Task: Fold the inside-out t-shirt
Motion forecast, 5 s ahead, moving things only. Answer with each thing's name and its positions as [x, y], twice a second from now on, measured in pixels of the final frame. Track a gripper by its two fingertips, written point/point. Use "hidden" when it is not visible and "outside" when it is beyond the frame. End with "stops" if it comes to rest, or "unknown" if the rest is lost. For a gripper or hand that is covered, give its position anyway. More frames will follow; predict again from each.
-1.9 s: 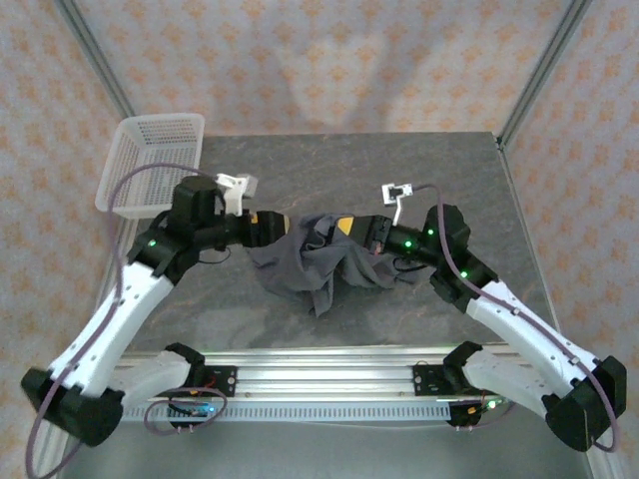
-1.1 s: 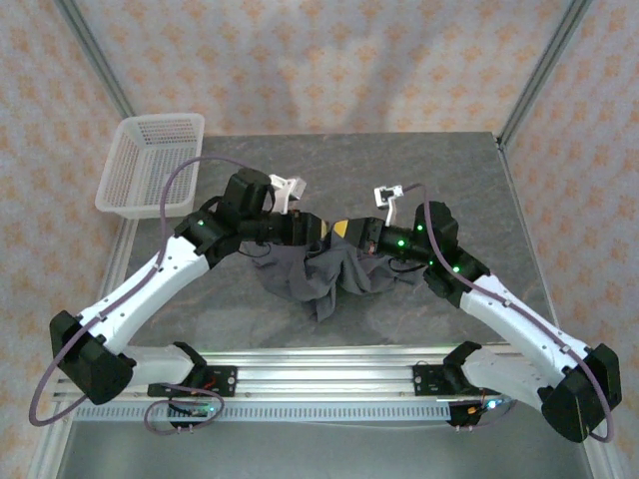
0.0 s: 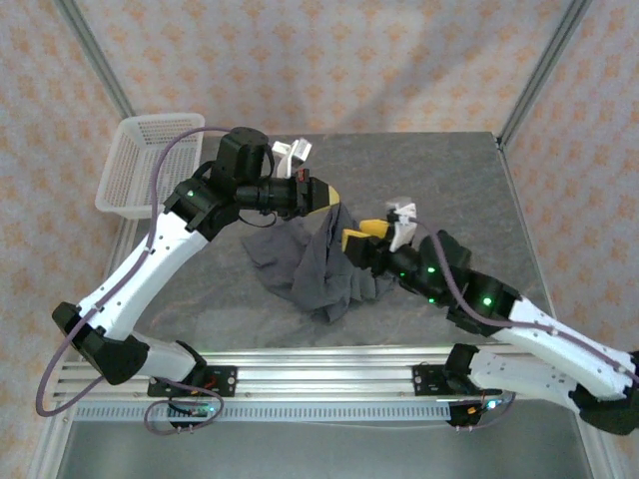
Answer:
dark grey t-shirt: [319, 261] [319, 261] [319, 256] [321, 259] [321, 260] [320, 257] [319, 261] [319, 268] [319, 269] [321, 259] [333, 261]
robot's left gripper: [337, 199]/[337, 199] [318, 199]/[318, 199] [270, 210]/[288, 205] [278, 226]/[287, 220] [297, 229]/[304, 224] [305, 230]/[307, 228] [309, 198]/[309, 198] [311, 230]/[311, 230] [306, 232]/[306, 232] [271, 213]/[273, 213] [277, 216]/[295, 216]
robot's right gripper: [345, 231]/[361, 224] [326, 233]/[326, 233] [330, 222]/[330, 222] [328, 221]/[328, 221] [329, 219]/[329, 219] [330, 218]/[330, 218] [348, 258]/[360, 254] [333, 236]/[351, 225] [320, 233]/[320, 233] [348, 211]/[348, 211] [395, 197]/[395, 197]

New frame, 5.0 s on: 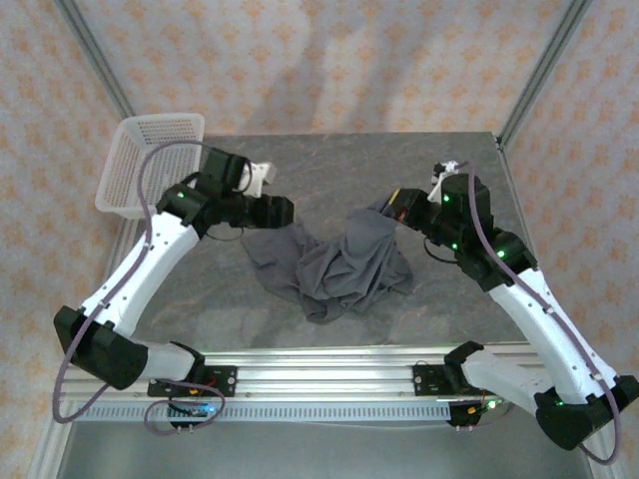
dark grey t-shirt: [333, 261] [333, 261] [333, 261] [336, 257] [335, 256] [332, 260] [332, 260] [352, 236] [361, 228] [342, 198] [337, 224]
robot's left gripper: [276, 216]/[294, 215] [333, 228]/[351, 233] [354, 220]/[361, 223] [350, 212]/[350, 212] [356, 193]/[356, 193] [368, 210]/[368, 210] [368, 208]/[372, 212] [299, 246]/[324, 260] [337, 257]/[349, 264] [262, 174]/[262, 174] [288, 83]/[306, 87]
robot's right gripper: [395, 197]/[395, 197] [383, 205]/[383, 205] [379, 201]/[379, 201] [397, 203]/[397, 203] [399, 222]/[424, 218] [357, 226]/[368, 187] [360, 223]/[360, 223] [394, 140]/[395, 140] [409, 129]/[409, 129] [412, 128]/[413, 128] [454, 100]/[455, 101]

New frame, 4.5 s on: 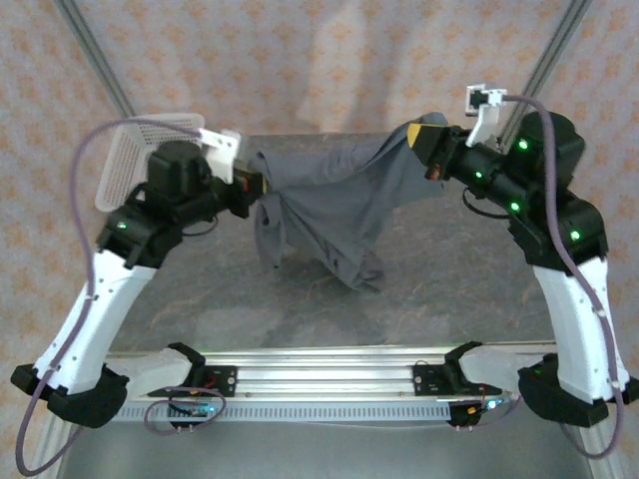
dark grey t-shirt: [342, 198] [337, 224] [331, 251] [327, 267] [326, 267] [333, 237] [341, 235] [341, 235] [341, 233] [340, 228] [356, 220]
robot's left gripper: [263, 176]/[264, 176] [287, 81]/[303, 84] [263, 174]/[292, 173] [211, 314]/[236, 298] [225, 300]/[243, 289] [238, 203]/[238, 203] [250, 198]/[268, 188] [248, 263]/[264, 255] [255, 259]/[268, 253] [256, 257]/[256, 257] [206, 169]/[206, 169]
robot's right gripper: [413, 128]/[413, 128] [455, 99]/[455, 99] [465, 220]/[465, 221] [455, 209]/[455, 209] [452, 205]/[453, 205] [469, 183]/[469, 184] [480, 225]/[480, 225] [474, 230]/[474, 230] [473, 229]/[473, 229] [476, 223]/[476, 223] [539, 155]/[539, 156]

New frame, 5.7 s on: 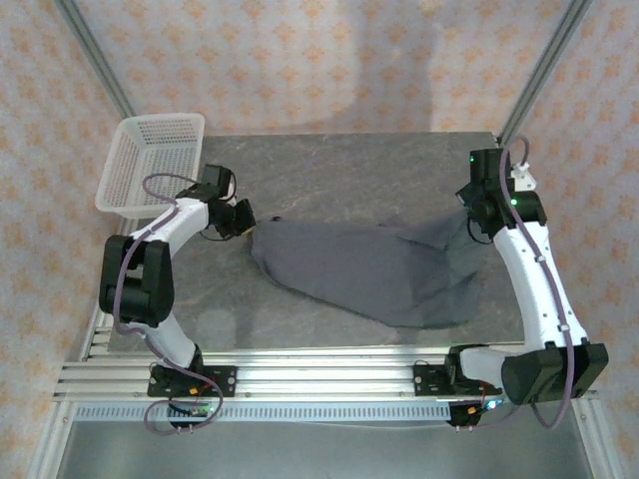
dark grey t-shirt: [381, 266] [382, 266] [383, 266] [378, 242] [364, 180] [349, 118] [350, 136] [351, 154] [350, 134] [396, 74] [359, 186]
robot's left gripper: [252, 225]/[252, 225] [243, 220]/[252, 215] [249, 243]/[259, 238] [255, 238]/[262, 234] [263, 238]/[263, 238] [157, 52]/[157, 52] [157, 46]/[157, 46] [140, 38]/[140, 38] outside outside [253, 250]/[253, 250]
robot's right gripper: [483, 199]/[483, 200] [479, 197]/[479, 198] [477, 196]/[477, 197] [478, 195]/[478, 195] [478, 196]/[478, 197] [617, 57]/[617, 58] outside outside outside outside [449, 265]/[450, 265]

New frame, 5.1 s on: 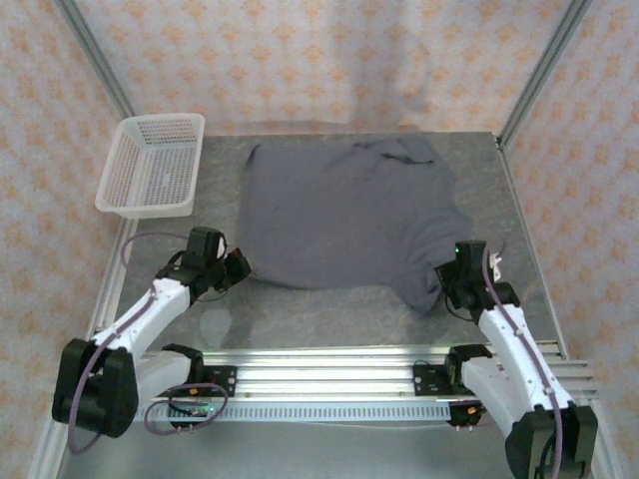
dark grey t-shirt: [347, 217] [332, 240] [331, 246] [332, 249] [333, 246] [336, 239] [339, 231] stops
robot's left gripper: [248, 267]/[248, 267] [234, 272]/[234, 272] [208, 281]/[221, 268] [232, 211]/[232, 211] [237, 204]/[237, 204] [265, 169]/[265, 169] [287, 156]/[287, 155] [201, 159]/[218, 146] [199, 247]/[220, 232] [206, 261]/[225, 247] [216, 254]/[226, 246]
robot's right gripper: [447, 276]/[448, 276] [455, 295]/[455, 295] [481, 276]/[484, 300] [407, 175]/[407, 175] [404, 201]/[404, 201] [421, 203]/[421, 203] [448, 203]/[448, 203] [463, 238]/[472, 248] [435, 283]/[445, 293] [440, 288]/[440, 288] [444, 286]/[444, 286]

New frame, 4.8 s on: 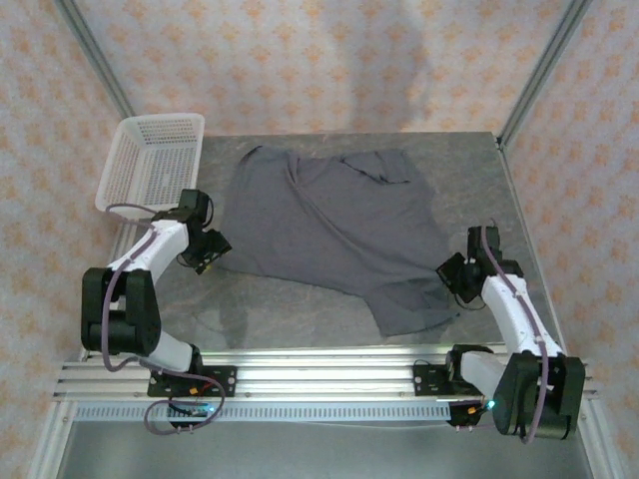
dark grey t-shirt: [341, 231] [341, 231] [341, 231] [339, 233] [336, 235] [334, 239] [334, 244] [334, 230] [335, 224] stops
robot's left gripper: [209, 264]/[224, 253] [222, 239]/[232, 233] [229, 243]/[238, 237] [234, 244]/[234, 244] [217, 294]/[217, 294] [208, 297]/[208, 297] [208, 306]/[208, 306] [202, 263]/[202, 263] [214, 233]/[214, 233] [215, 238]/[215, 238] [218, 232]/[218, 232]
robot's right gripper: [446, 279]/[446, 279] [444, 286]/[444, 286] [444, 285]/[444, 285] [444, 284]/[444, 284] [444, 284]/[444, 284] [445, 296]/[445, 296] [444, 300]/[444, 300] [447, 258]/[447, 258] [448, 248]/[448, 248] [444, 236]/[444, 236] [437, 237]/[440, 241]

